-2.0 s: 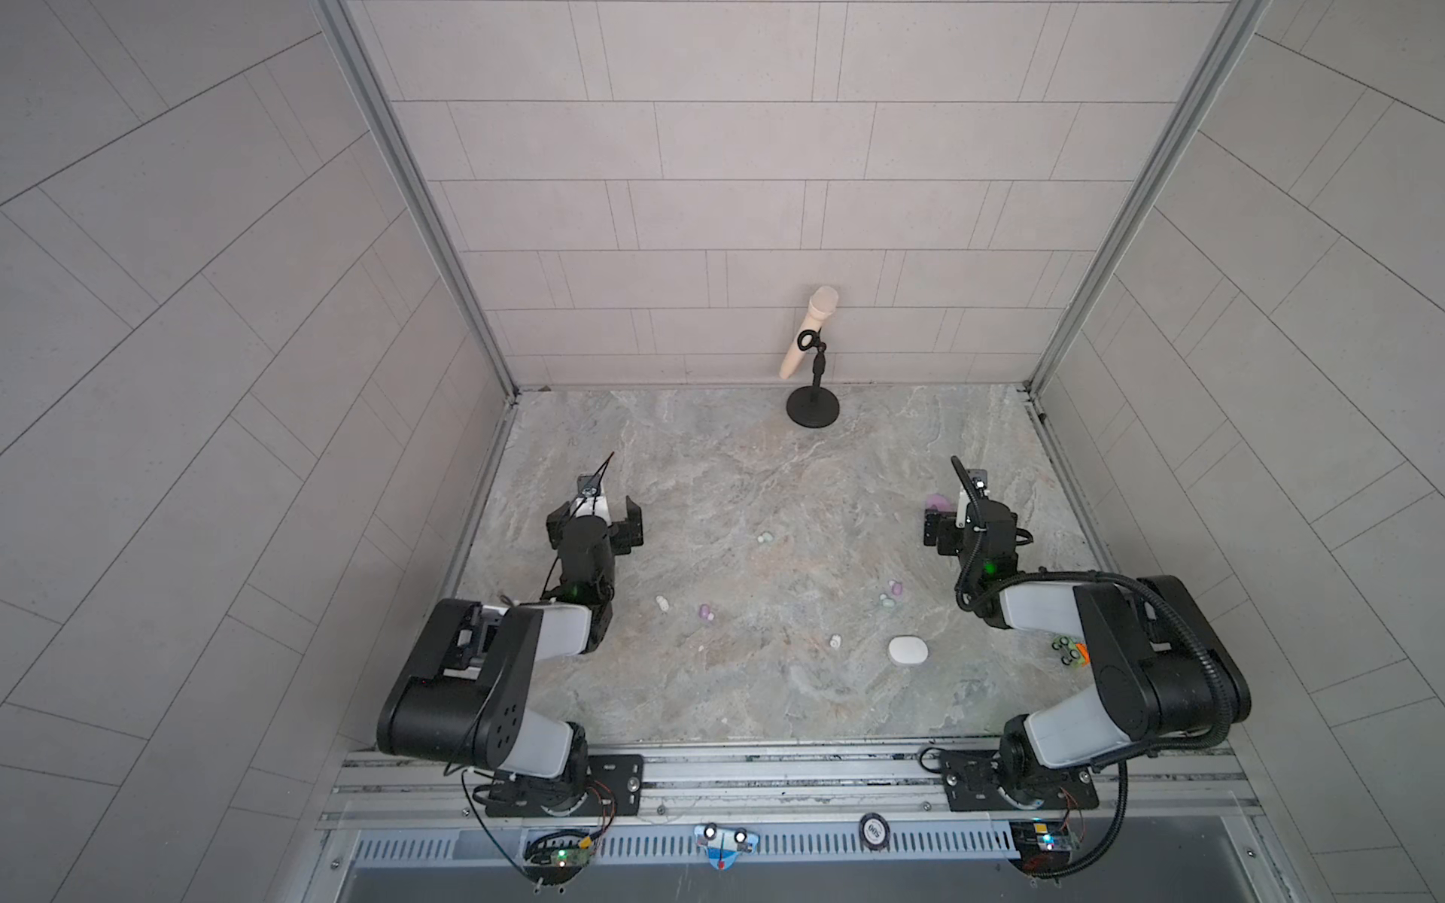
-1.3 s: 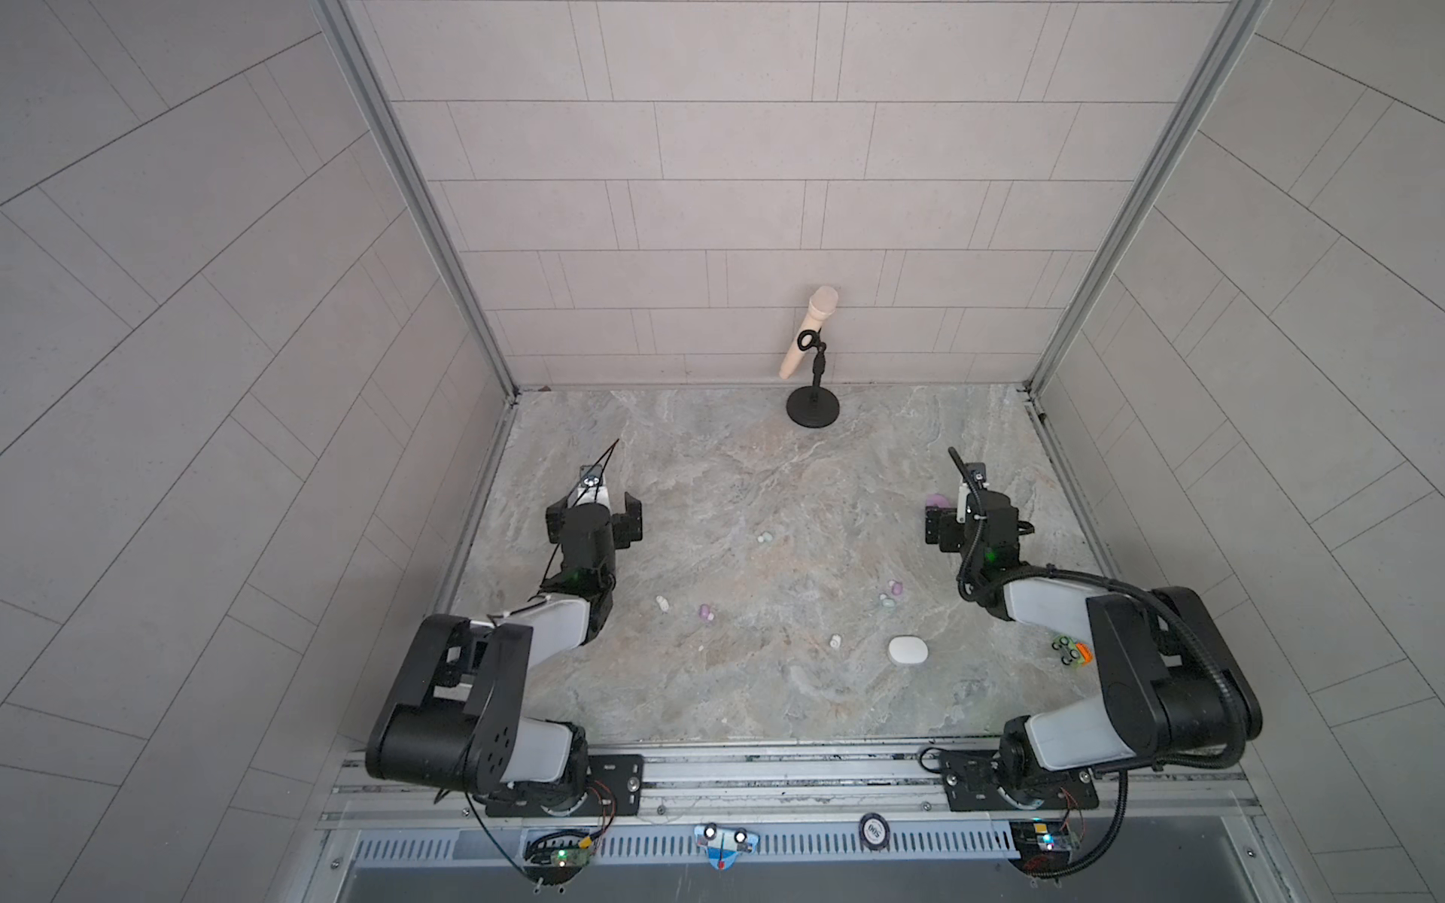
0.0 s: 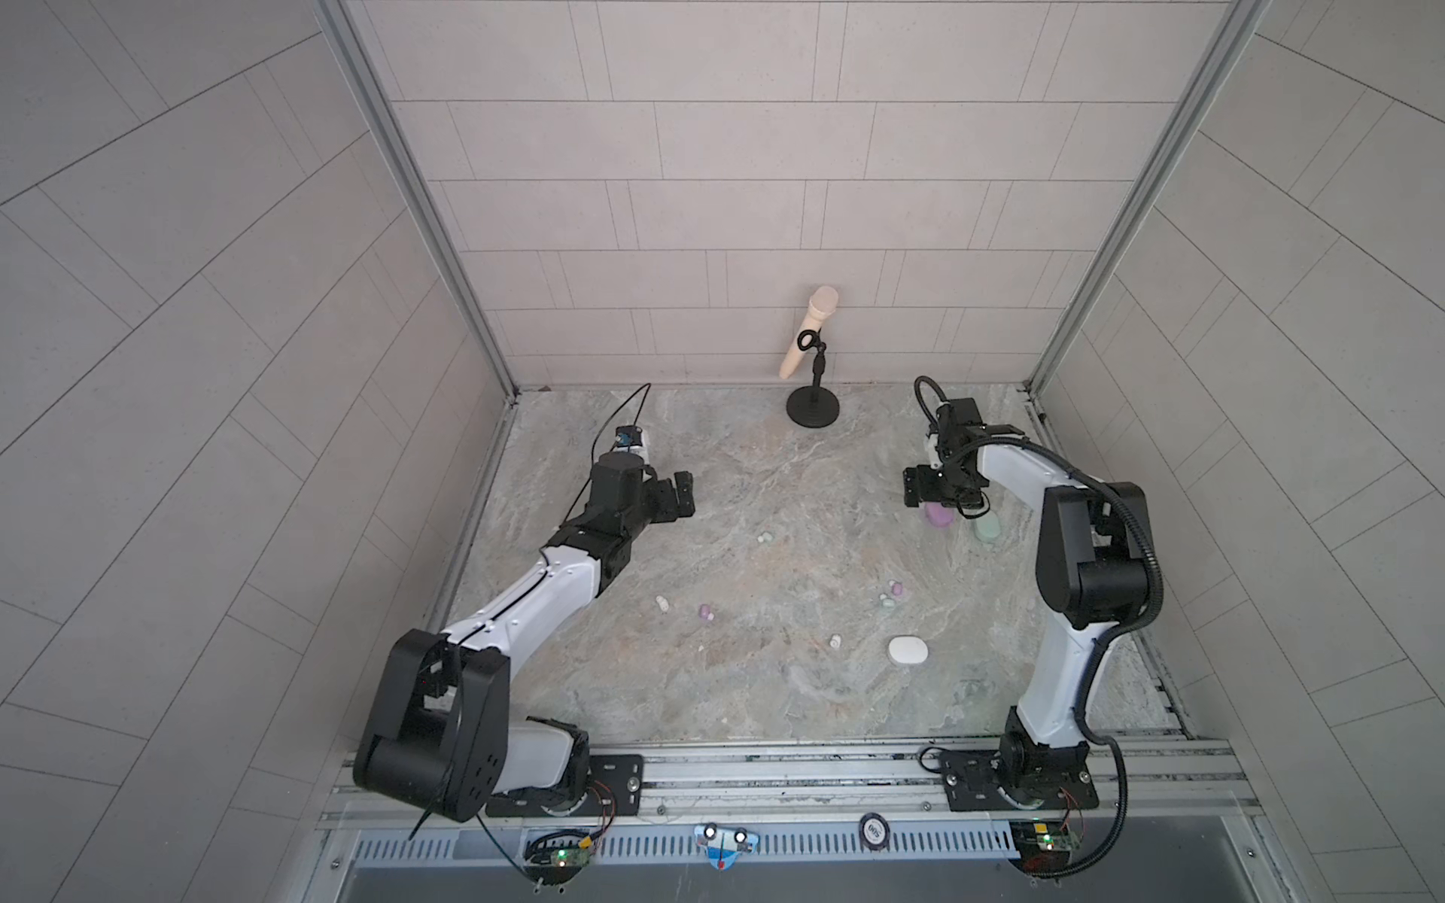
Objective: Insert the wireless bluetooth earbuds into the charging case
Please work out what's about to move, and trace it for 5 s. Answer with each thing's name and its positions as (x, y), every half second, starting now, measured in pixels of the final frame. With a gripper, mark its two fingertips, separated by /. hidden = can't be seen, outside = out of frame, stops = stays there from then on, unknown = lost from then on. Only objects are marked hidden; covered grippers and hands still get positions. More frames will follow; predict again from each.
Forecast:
right gripper: (910, 501)/(951, 506) (895, 507)/(939, 506) (894, 506)/(938, 503) (896, 504)/(939, 500) (894, 506)/(937, 502) (897, 518)/(940, 511) (899, 533)/(942, 522) stops

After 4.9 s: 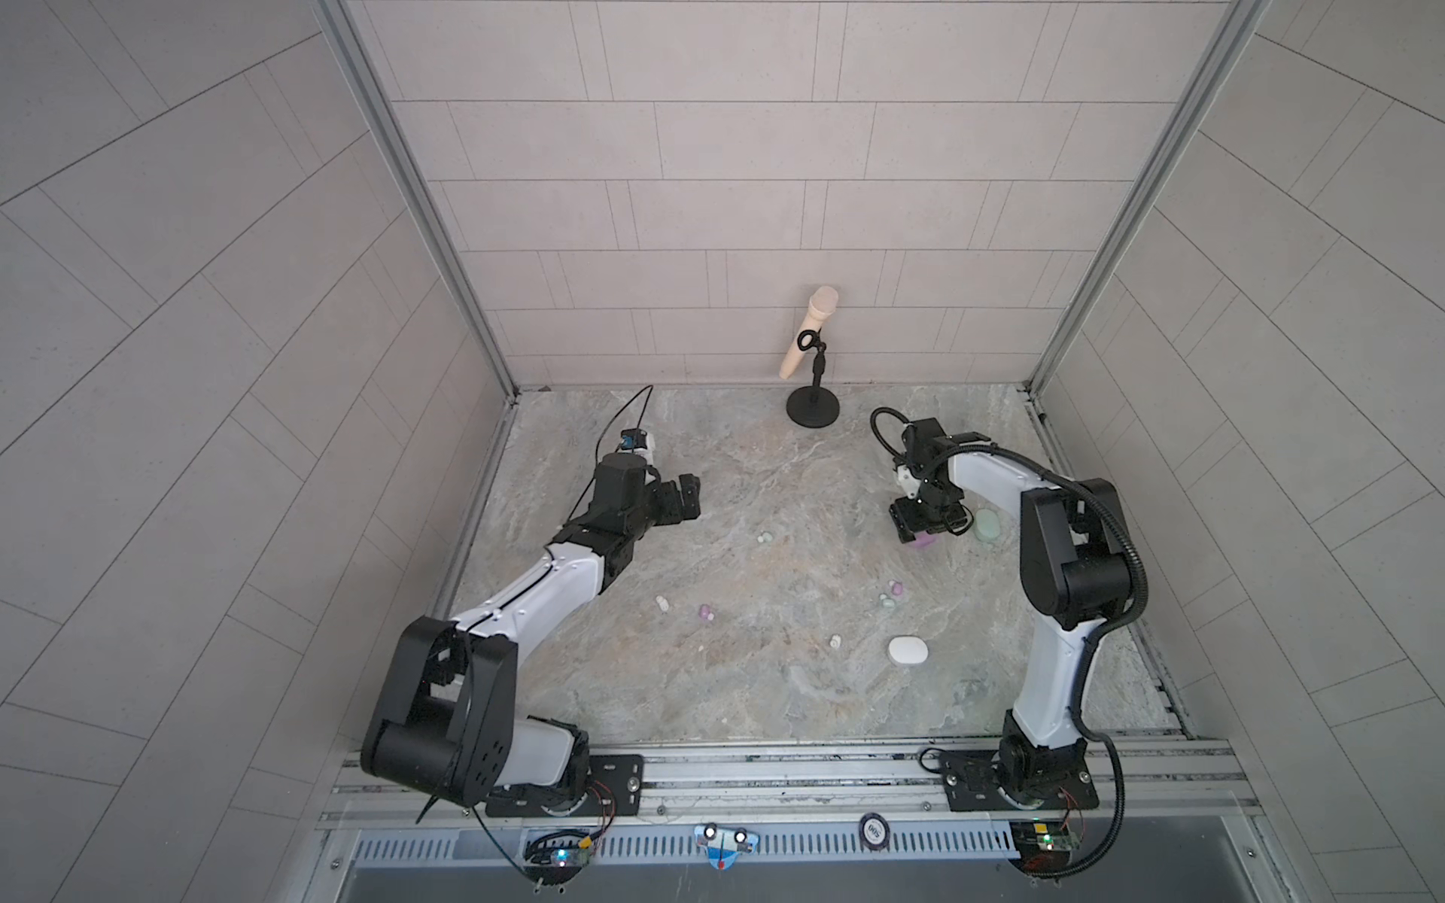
purple charging case: (919, 531) (919, 531) hidden hidden hidden (835, 537) stops
left gripper: (650, 476)/(691, 476) (650, 476)/(691, 476) (720, 505)/(756, 516) (797, 524)/(827, 552) (824, 526)/(853, 555) (828, 526)/(855, 553) stops
right gripper: (905, 540)/(932, 526) (905, 540)/(932, 526) (891, 525)/(913, 515) (851, 531)/(864, 516) (829, 537)/(840, 519) stops

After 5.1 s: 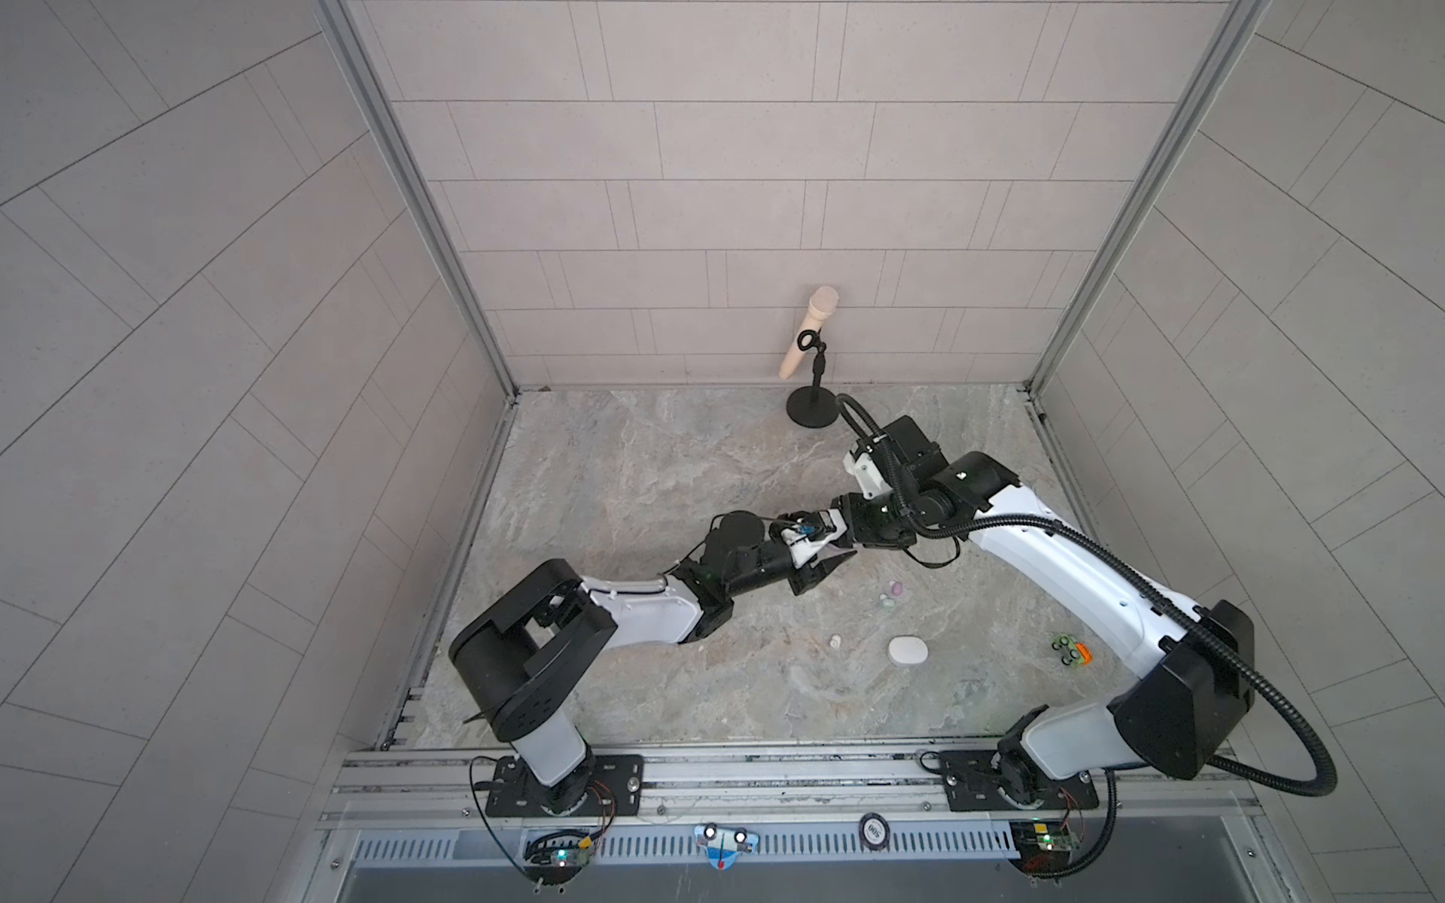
purple charging case: (833, 540) (831, 544) (827, 553) (815, 562) (810, 564) stops
left gripper: (838, 528)/(858, 551) (836, 532)/(857, 556) (831, 540)/(852, 567) (817, 550)/(835, 579) stops
right gripper: (833, 546)/(835, 526) (831, 549)/(833, 529) (827, 555)/(826, 537) (818, 563)/(814, 545) (814, 565)/(810, 547) stops

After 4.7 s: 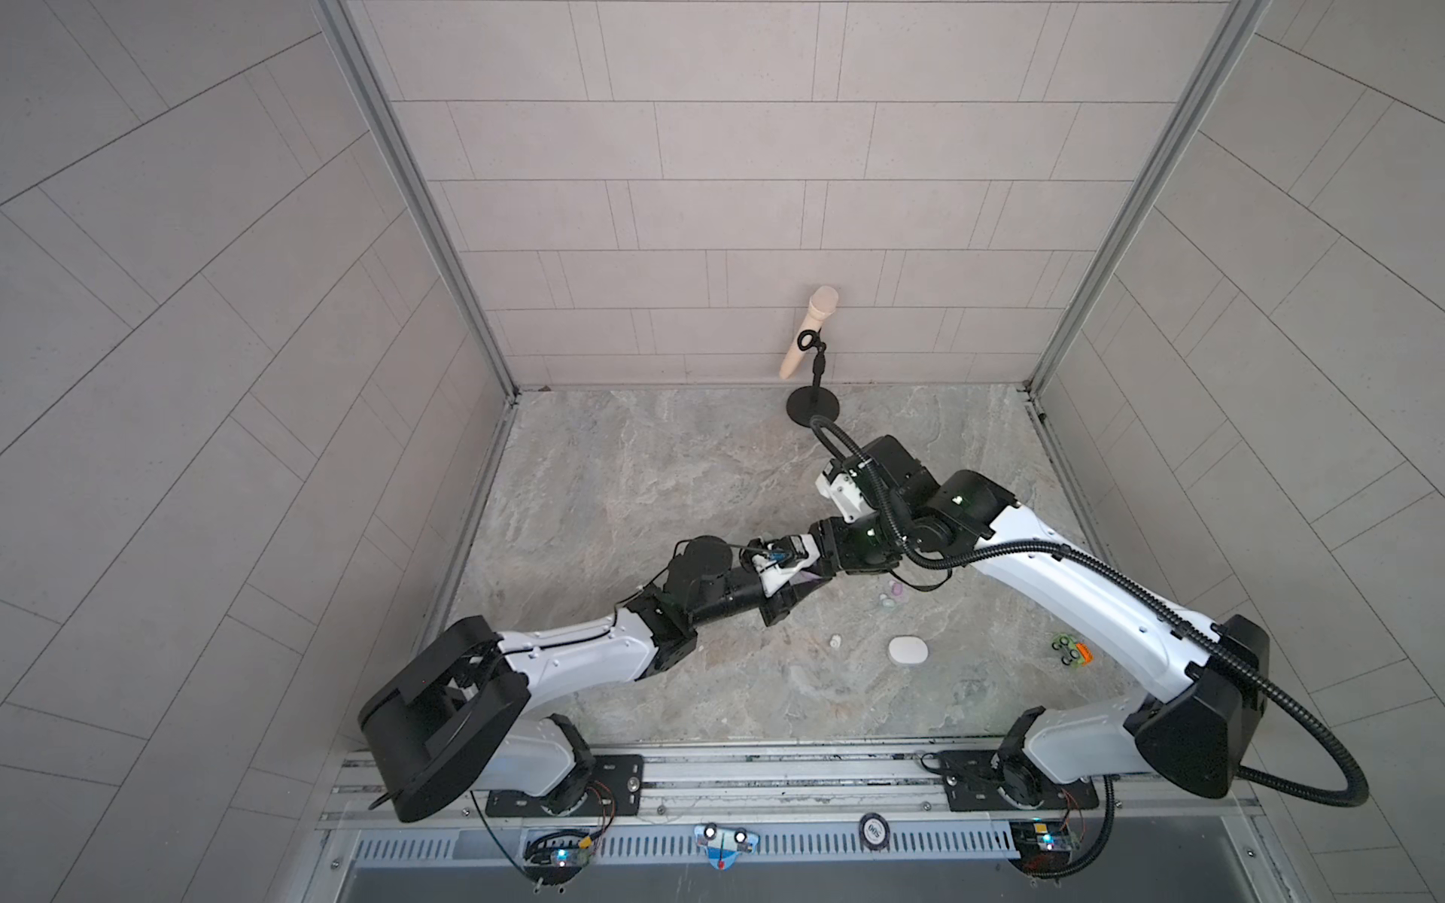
purple charging case: (804, 571) (802, 567) (820, 568) (838, 569) (838, 569) (838, 572) (840, 572) (827, 560) (811, 549) stops
left gripper: (813, 560)/(826, 580) (811, 555)/(826, 573) (827, 561)/(841, 581) (844, 567)/(856, 589) (844, 567)/(856, 589) (846, 573)/(856, 594) (848, 578)/(858, 599) (833, 569)/(844, 590) (816, 558)/(828, 578) stops
right gripper: (811, 573)/(804, 555) (813, 576)/(806, 546) (835, 577)/(843, 555) (858, 578)/(881, 564) (843, 591)/(868, 569) (850, 573)/(870, 561) (852, 559)/(870, 552) (862, 540)/(881, 534) (883, 556)/(890, 541) (892, 585)/(890, 562) (893, 598)/(890, 573)

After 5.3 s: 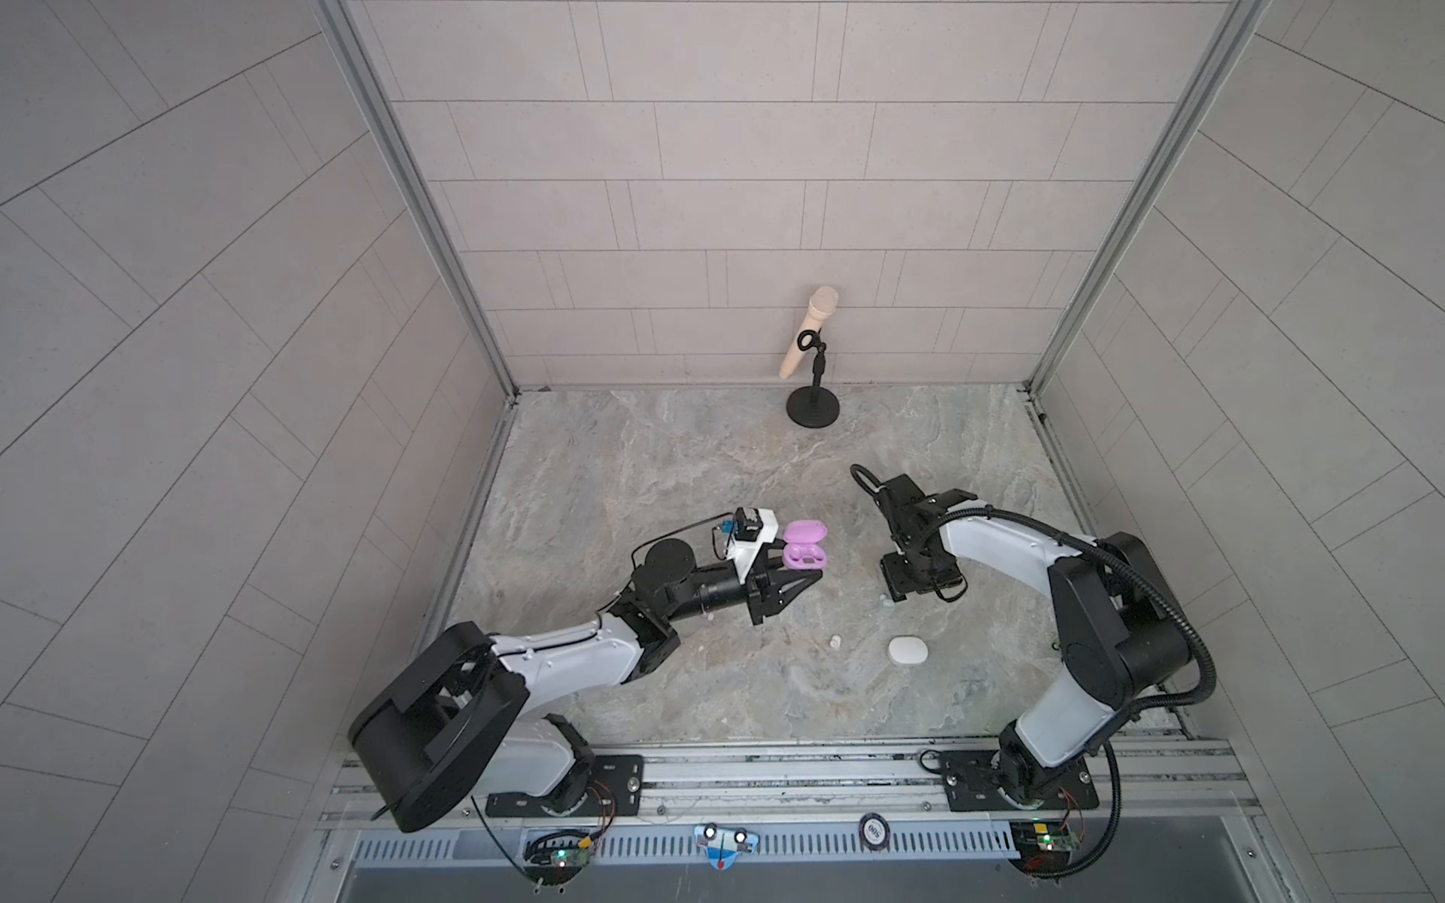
purple earbud: hidden hidden hidden (895, 581) (894, 580) hidden hidden hidden (879, 529) (867, 531) (849, 542)
right gripper: (894, 600)/(892, 576) (904, 599)/(898, 576) (902, 590)/(895, 572) (899, 578)/(895, 567) (890, 578)/(889, 570) (890, 579)/(887, 573) (890, 575)/(887, 571) (887, 558)/(885, 554) (880, 532)/(880, 527) (869, 533)/(870, 528) (849, 543)/(851, 538)

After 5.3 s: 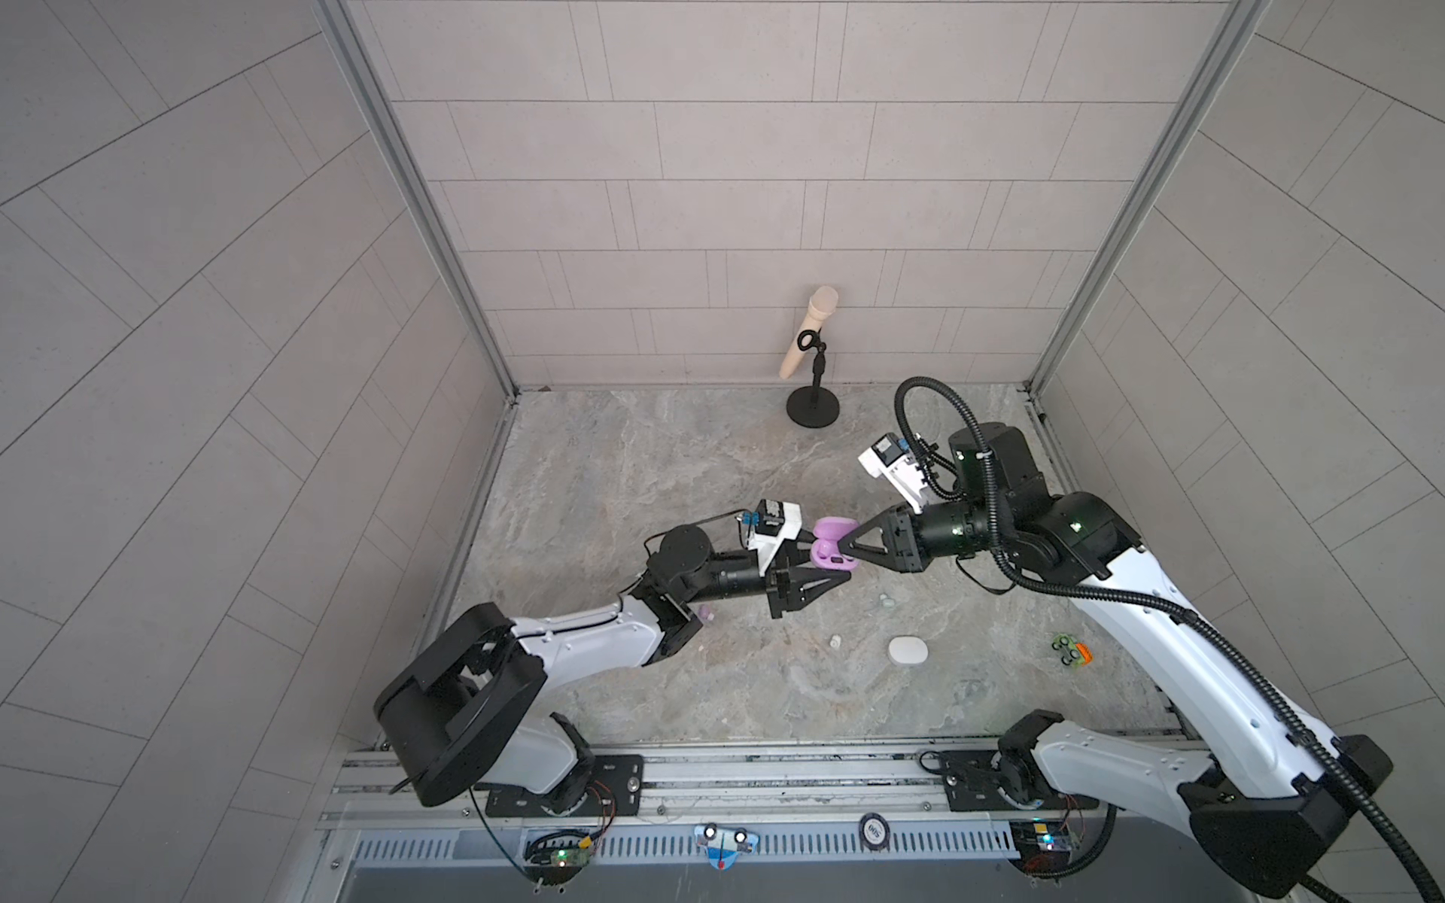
purple charging case: (833, 544) (832, 542) (831, 540) (806, 521) (731, 465) (691, 440) (650, 415) (632, 407) stops
purple earbud: (838, 549) (837, 549) (835, 549) (815, 533) (743, 474) (702, 448) (662, 422) (644, 414) stops
left gripper: (840, 553)/(851, 576) (839, 552)/(851, 573) (838, 551)/(851, 571) (813, 531)/(826, 551) (736, 472)/(754, 488) (698, 446)/(717, 459) (659, 420)/(680, 431) (642, 412)/(662, 423) stops
right gripper: (838, 549)/(840, 544) (837, 547)/(839, 543) (835, 546)/(838, 542) (842, 562)/(856, 553) (799, 619)/(822, 607) (757, 620)/(765, 604) (716, 621)/(709, 600) (703, 619)/(698, 600) stops

